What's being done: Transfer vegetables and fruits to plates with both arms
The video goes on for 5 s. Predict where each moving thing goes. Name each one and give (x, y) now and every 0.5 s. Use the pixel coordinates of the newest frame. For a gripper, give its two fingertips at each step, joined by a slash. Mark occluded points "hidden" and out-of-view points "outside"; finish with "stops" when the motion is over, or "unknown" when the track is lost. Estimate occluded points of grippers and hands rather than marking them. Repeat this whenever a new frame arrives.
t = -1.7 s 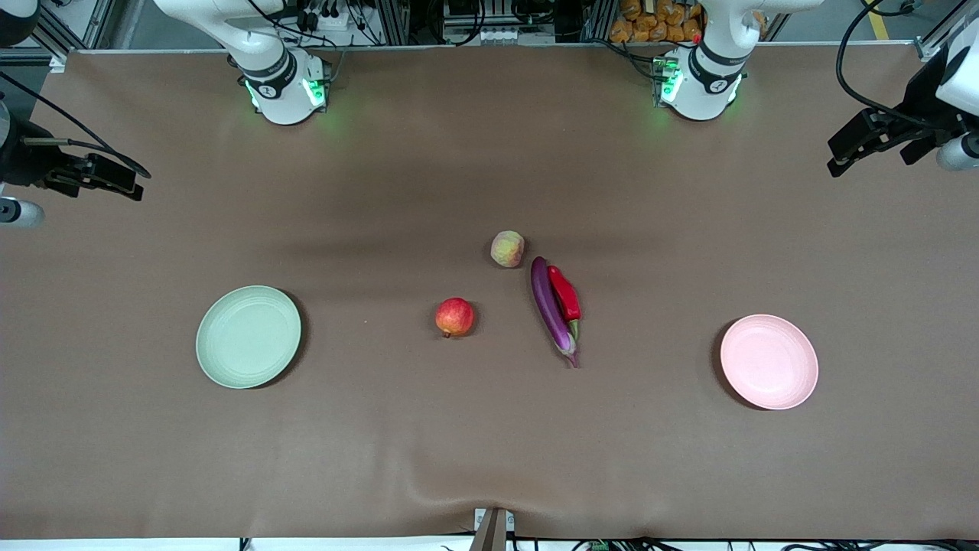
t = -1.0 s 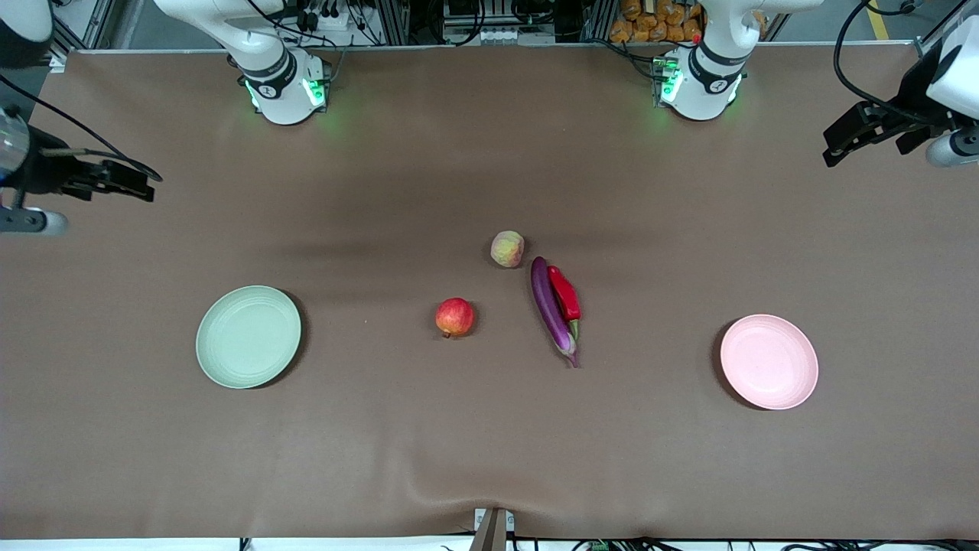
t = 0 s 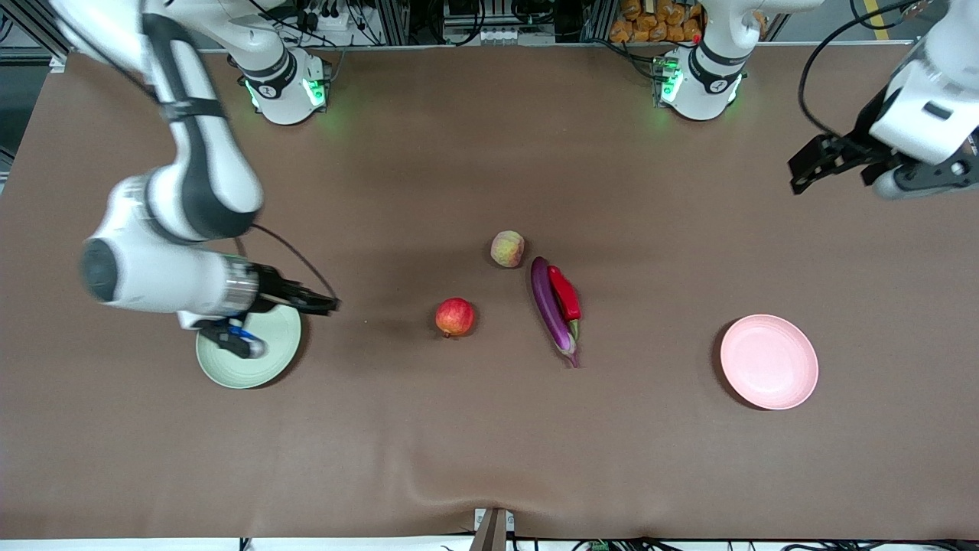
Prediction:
red pomegranate: (454, 317) (454, 317) (454, 317) (448, 318) (373, 318) (270, 322) (241, 328) (241, 321) (229, 314) (235, 311) (244, 314)
red chili pepper: (566, 297) (566, 297) (566, 297) (566, 297) (566, 297) (569, 299) (609, 306) (722, 327) (774, 357) (782, 371) (783, 373)
robot's left gripper: (796, 191)/(860, 182) (690, 260)/(743, 246) (582, 313)/(621, 291) (554, 320)/(586, 296) (563, 311)/(588, 293) (568, 306)/(579, 298) (608, 316)/(621, 310) (740, 340)/(755, 336) (772, 371)/(786, 369) (782, 384)/(796, 383) (767, 388)/(807, 384)
robot's right gripper: (299, 288)/(335, 304) (417, 304)/(448, 325) (436, 313)/(467, 331) (440, 315)/(465, 329) (367, 311)/(394, 327) (238, 324)/(265, 330) (218, 329)/(251, 330) (293, 304)/(331, 316) (412, 267)/(446, 291) (490, 246)/(522, 268) (488, 240)/(521, 259)

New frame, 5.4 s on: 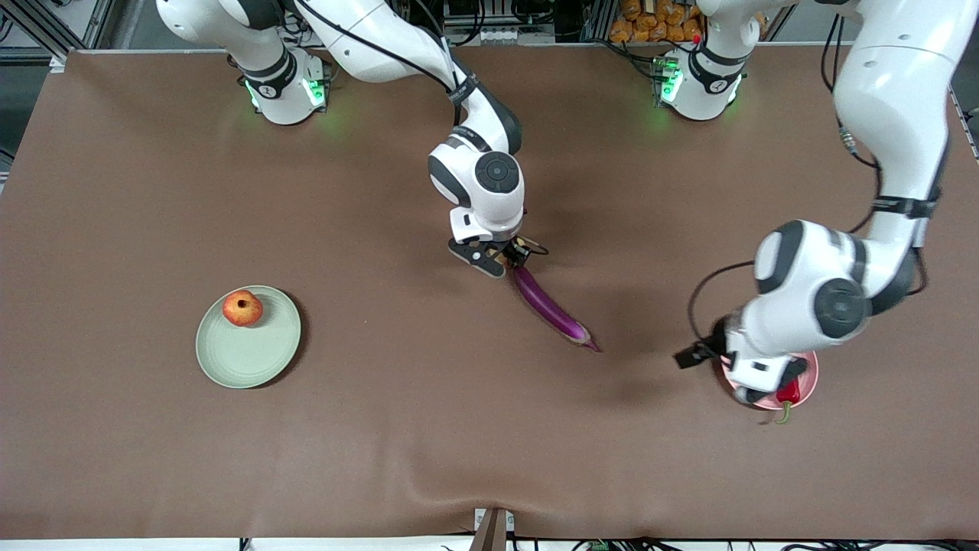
yellow-green peach: (508, 248) (429, 281) (351, 315) (272, 348) (275, 342) (278, 336) stops
purple eggplant: (551, 308) (550, 308) (550, 309) (549, 309) (641, 308) (734, 309) (778, 315) (773, 331) (759, 347) (754, 353) (752, 356)
robot's left gripper: (682, 360)/(718, 338) (564, 339)/(586, 305) (534, 323)/(552, 290) (537, 324)/(547, 304) (617, 313)/(629, 300) (721, 321)/(737, 311) (772, 320)/(788, 314) (758, 338)/(773, 332) (742, 350)/(756, 345) (740, 358)/(754, 353) (737, 362)/(751, 357)
robot's right gripper: (487, 248)/(512, 263) (418, 258)/(444, 273) (258, 301)/(288, 309) (248, 358)/(278, 362) (229, 360)/(271, 363) (207, 347)/(250, 346) (155, 287)/(204, 285) (73, 235)/(130, 233) (58, 195)/(116, 194) (48, 186)/(108, 190) (49, 189)/(110, 193)

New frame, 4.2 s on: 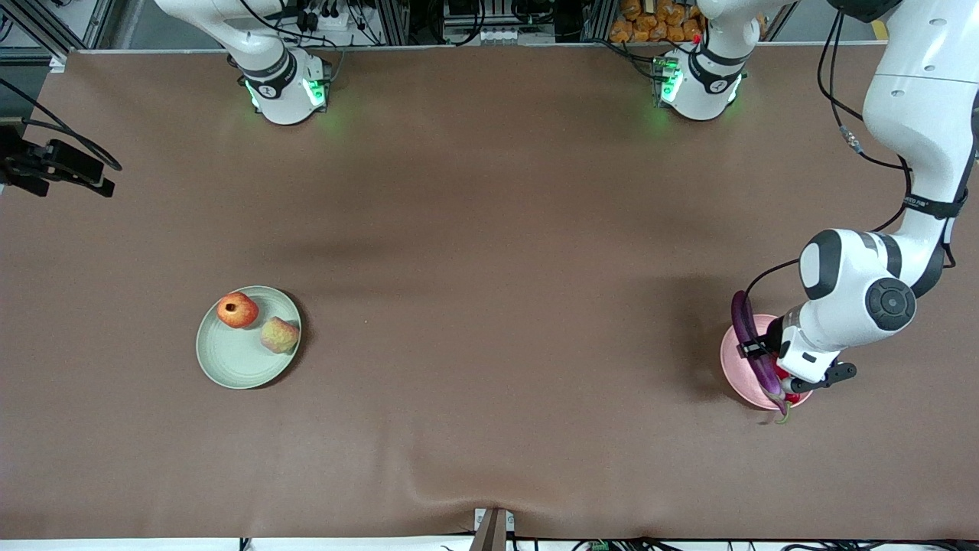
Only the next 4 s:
robot's left gripper: (740, 353)/(755, 348) (739, 360)/(753, 355) (737, 362)/(751, 357) (733, 365)/(755, 357) (726, 373)/(763, 362) (750, 371)/(793, 359) (769, 352)/(817, 339) (796, 293)/(854, 279) (798, 221)/(862, 210)

